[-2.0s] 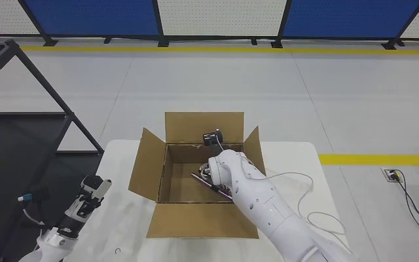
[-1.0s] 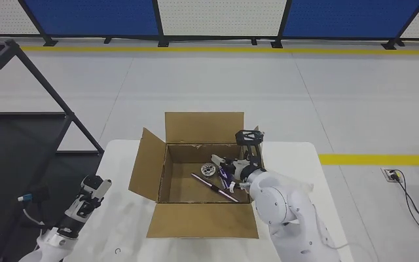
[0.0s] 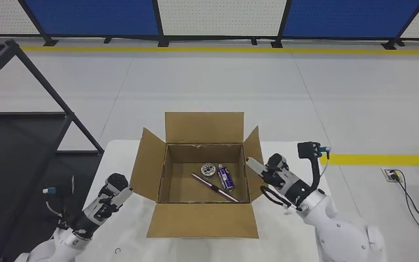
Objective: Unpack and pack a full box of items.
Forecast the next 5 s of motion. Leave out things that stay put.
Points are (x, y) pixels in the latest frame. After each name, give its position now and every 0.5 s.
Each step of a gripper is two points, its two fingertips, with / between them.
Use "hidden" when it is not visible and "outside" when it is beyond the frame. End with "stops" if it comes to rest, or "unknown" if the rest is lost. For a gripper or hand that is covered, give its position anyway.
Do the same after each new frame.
robot's left gripper: (121, 176)/(130, 191) (137, 180)/(145, 198) (123, 181)/(127, 195) (118, 183)/(115, 193) (145, 184)/(142, 196) (165, 187)/(170, 189) (171, 181)/(178, 174) (176, 178)/(185, 169) (177, 178)/(186, 169) (173, 175)/(177, 167) (152, 173)/(149, 176)
robot's right gripper: (246, 160)/(271, 158) (225, 171)/(246, 164) (195, 170)/(220, 162) (194, 167)/(220, 163) (202, 166)/(227, 164) (203, 171)/(227, 169) (204, 171)/(228, 169) (204, 173)/(227, 171) (202, 177)/(225, 173) (199, 180)/(223, 173) (212, 209)/(228, 179)

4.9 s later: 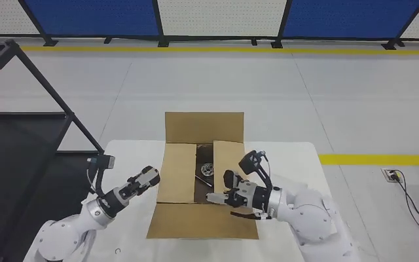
robot's left gripper: (156, 171)/(155, 171) (141, 176)/(135, 185) (138, 175)/(129, 182) (129, 166)/(111, 169) (124, 167)/(104, 168) (113, 166)/(89, 169) (113, 171)/(90, 172) (113, 171)/(89, 172) (113, 171)/(89, 172) (112, 163)/(94, 164) (124, 141)/(116, 142)
robot's right gripper: (206, 199)/(225, 175) (222, 216)/(236, 183) (239, 217)/(249, 186) (267, 245)/(274, 223) outside/(251, 229) (235, 235)/(241, 201) (222, 194)/(236, 175) (225, 184)/(240, 171) (222, 187)/(238, 174) (223, 190)/(238, 175) (222, 191)/(238, 176)

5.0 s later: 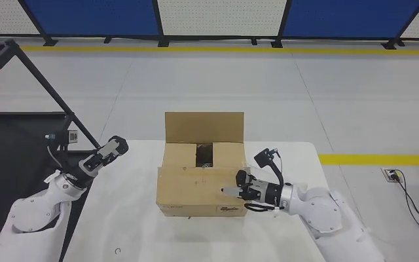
brown cardboard box: (203, 168) (203, 168) (203, 168) (203, 168) (203, 168) (203, 168) (203, 168) (203, 170) (206, 174) (209, 178) (209, 181)
robot's left gripper: (124, 141)/(116, 142) (123, 139)/(119, 137) (143, 133)/(145, 128) (143, 134)/(148, 128) (153, 133)/(161, 125) (158, 130)/(171, 123) (161, 129)/(175, 122) (164, 131)/(178, 126) (167, 135)/(178, 134) (166, 138)/(175, 140) (170, 134)/(175, 138)

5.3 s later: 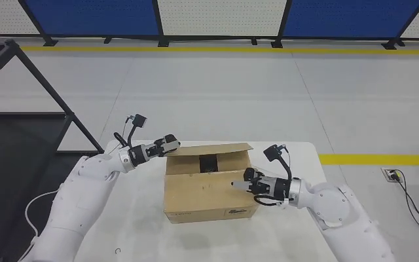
robot's left gripper: (175, 140)/(179, 143) (180, 148)/(181, 151) (183, 156)/(183, 158) (182, 158)/(181, 159) (180, 159)/(179, 160) (179, 159)/(176, 159) (178, 167)/(177, 166) stops
robot's right gripper: (232, 184)/(246, 174) (233, 183)/(247, 173) (232, 180)/(245, 171) (227, 168)/(240, 167) (223, 163)/(235, 164) (220, 164)/(233, 166) (219, 165)/(232, 166) (223, 162)/(234, 162) (267, 165)/(271, 167) (269, 166)/(273, 169) (268, 170)/(274, 173)

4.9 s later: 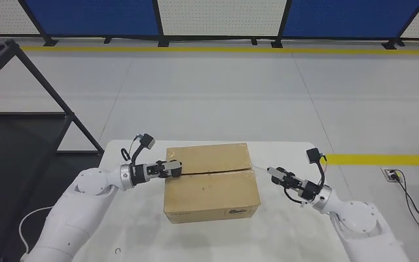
clear tape strip: (282, 179) (282, 179) (282, 179) (282, 179) (282, 178) (283, 176) (283, 174) stops
robot's left gripper: (180, 167)/(180, 163) (178, 173)/(177, 166) (177, 174)/(177, 166) (178, 174)/(179, 167) (177, 175)/(178, 168) (176, 176)/(177, 169) (176, 176)/(176, 169) (174, 172)/(174, 164) stops
robot's right gripper: (268, 169)/(274, 172) (277, 177)/(280, 181) (284, 181)/(284, 192) (286, 176)/(282, 195) (294, 170)/(282, 189) (300, 163)/(287, 178) (295, 160)/(281, 179) (298, 156)/(282, 174) (297, 155)/(281, 174) (291, 157)/(276, 176) (284, 157)/(270, 176)

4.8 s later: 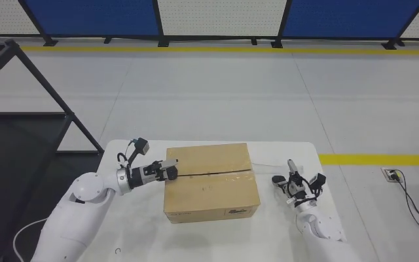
clear tape strip: (283, 170) (283, 170) (284, 167) (284, 163) (285, 159) (283, 155) (282, 153) (279, 149) (276, 146) (272, 146) (265, 146)
robot's left gripper: (175, 171)/(176, 160) (173, 170)/(174, 159) (173, 172)/(174, 160) (175, 172)/(177, 161) (177, 172)/(178, 161) (176, 171)/(176, 161) (175, 172)/(174, 162) (173, 173)/(171, 163) (170, 174)/(168, 164) (170, 173)/(168, 162) (168, 171)/(165, 158)
robot's right gripper: (291, 159)/(275, 177) (287, 153)/(272, 172) (297, 148)/(280, 165) (316, 141)/(296, 156) (327, 137)/(307, 150) (321, 138)/(301, 149) (315, 138)/(294, 148) (297, 142)/(285, 144) (287, 137)/(280, 138) (269, 146)/(267, 142) (250, 153)/(255, 144)

